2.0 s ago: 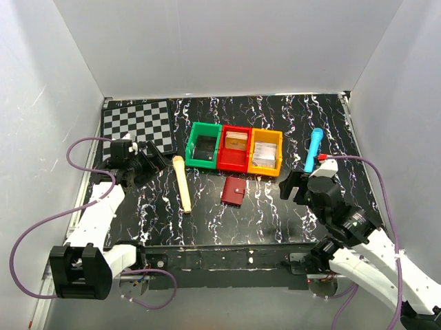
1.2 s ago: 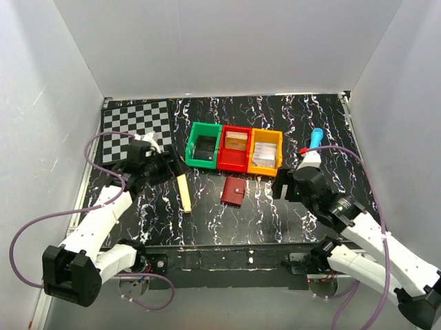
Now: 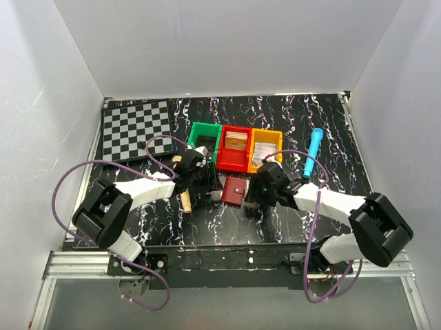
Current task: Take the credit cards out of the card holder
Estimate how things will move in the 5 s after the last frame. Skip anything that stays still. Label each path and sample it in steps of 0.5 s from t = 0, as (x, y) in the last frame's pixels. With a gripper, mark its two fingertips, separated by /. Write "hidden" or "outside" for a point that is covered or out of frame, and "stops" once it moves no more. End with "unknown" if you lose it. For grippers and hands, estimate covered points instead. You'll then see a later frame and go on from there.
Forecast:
red card holder: (234, 191) (234, 191) (235, 192) (231, 201) (230, 205) (229, 206) (229, 206) (229, 206) (230, 205) (232, 204) (235, 202)
robot's left gripper: (213, 190)/(222, 188) (218, 191)/(226, 190) (225, 196)/(227, 195) (222, 205)/(223, 205) (214, 208)/(225, 207) (217, 204)/(223, 204) (218, 206)/(221, 206) (219, 206)/(221, 206) (220, 206)/(222, 206) (211, 201)/(225, 199) (215, 195)/(226, 196)
robot's right gripper: (246, 199)/(259, 201) (241, 198)/(251, 200) (241, 199)/(246, 199) (246, 205)/(247, 205) (247, 207)/(253, 208) (238, 204)/(252, 205) (236, 205)/(245, 206) (237, 209)/(243, 210) (238, 208)/(238, 208) (239, 204)/(239, 204) (241, 201)/(241, 201)

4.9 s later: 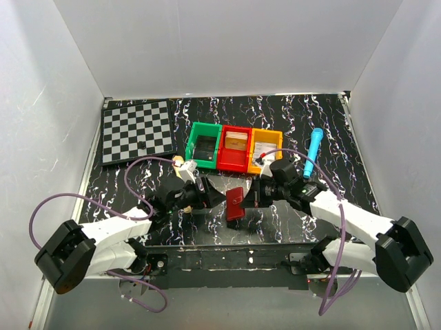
red card holder: (235, 204) (234, 193) (230, 191) (228, 192) (226, 193) (226, 193) (227, 189) (229, 183) stops
robot's left gripper: (214, 197)/(226, 197) (217, 187)/(226, 190) (215, 186)/(222, 189) (220, 187)/(223, 190) (222, 188)/(223, 190) (222, 189)/(222, 190) (222, 182)/(223, 183) (225, 179)/(227, 179) (225, 174)/(227, 173) (225, 177)/(227, 176) (226, 177)/(228, 177)
robot's right gripper: (241, 204)/(241, 204) (242, 194)/(242, 194) (239, 193)/(239, 193) (239, 195)/(239, 195) (238, 195)/(238, 195) (239, 196)/(239, 196) (244, 187)/(251, 183) (242, 186)/(256, 180) (239, 178)/(254, 173) (233, 181)/(246, 175) (233, 181)/(242, 176)

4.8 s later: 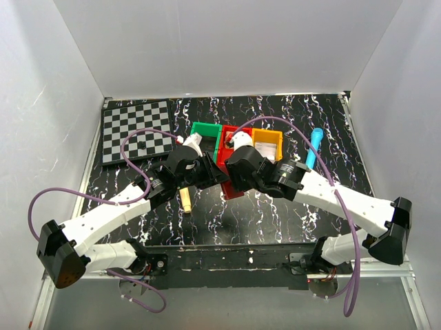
robot's right gripper: (233, 181)/(244, 176) (233, 181)/(240, 177) (235, 180)/(235, 180) (235, 180)/(235, 180) (239, 180)/(239, 180) (234, 186)/(244, 181) (228, 185)/(238, 179) (232, 182)/(237, 179) (233, 181)/(233, 181) (234, 182)/(234, 182) (238, 182)/(238, 182)

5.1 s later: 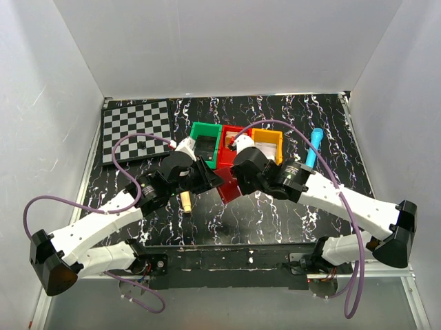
red card holder: (227, 185) (224, 187) (227, 188) (232, 193) (233, 197) (233, 199) (233, 200) (233, 200) (233, 200) (233, 202) (234, 198)
robot's left gripper: (220, 180)/(222, 180) (219, 182)/(221, 181) (221, 184)/(223, 183) (223, 186)/(224, 186) (232, 192)/(233, 193) (229, 192)/(228, 193) stops
robot's right gripper: (241, 182)/(241, 182) (242, 179)/(253, 175) (232, 190)/(235, 188) (244, 188)/(246, 187) (243, 185)/(247, 184) (251, 184)/(261, 180) (249, 185)/(256, 181) (249, 196)/(255, 191) (251, 196)/(256, 193) (249, 190)/(257, 186) (261, 189)/(267, 181)

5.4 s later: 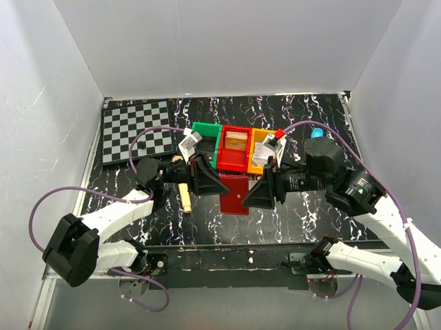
red card holder: (234, 195) (233, 195) (233, 196) (234, 196) (234, 196) (234, 196) (234, 195) (239, 194) (243, 193) (248, 193) (254, 194)
robot's left gripper: (230, 188)/(230, 189) (229, 188)/(228, 189) (230, 189)/(229, 190) (230, 189)/(229, 190) (230, 189)/(229, 190) (230, 189)/(229, 189) (230, 188)/(229, 188) (236, 187)/(235, 187) (243, 180)/(234, 189) (248, 179)/(246, 182) (249, 186)/(252, 188)
robot's right gripper: (243, 202)/(247, 195) (244, 201)/(250, 194) (242, 196)/(248, 190) (245, 188)/(248, 184) (249, 185)/(252, 181) (250, 184)/(253, 181) (249, 185)/(251, 183) (246, 189)/(248, 187) (249, 188)/(249, 188) (255, 188)/(255, 188) (261, 191)/(261, 191)

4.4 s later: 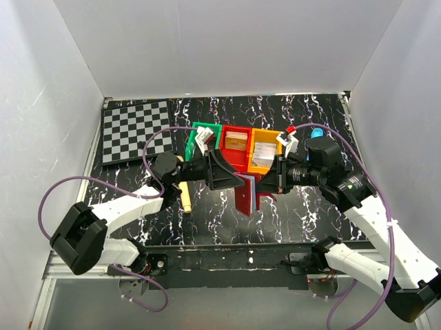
robot's left gripper: (247, 178)/(244, 182) (250, 186)/(252, 188) (247, 189)/(254, 190) (244, 188)/(251, 191) (239, 188)/(246, 192) (236, 188)/(242, 193) (237, 189)/(241, 192) (236, 190)/(240, 193) (237, 191)/(238, 192) stops

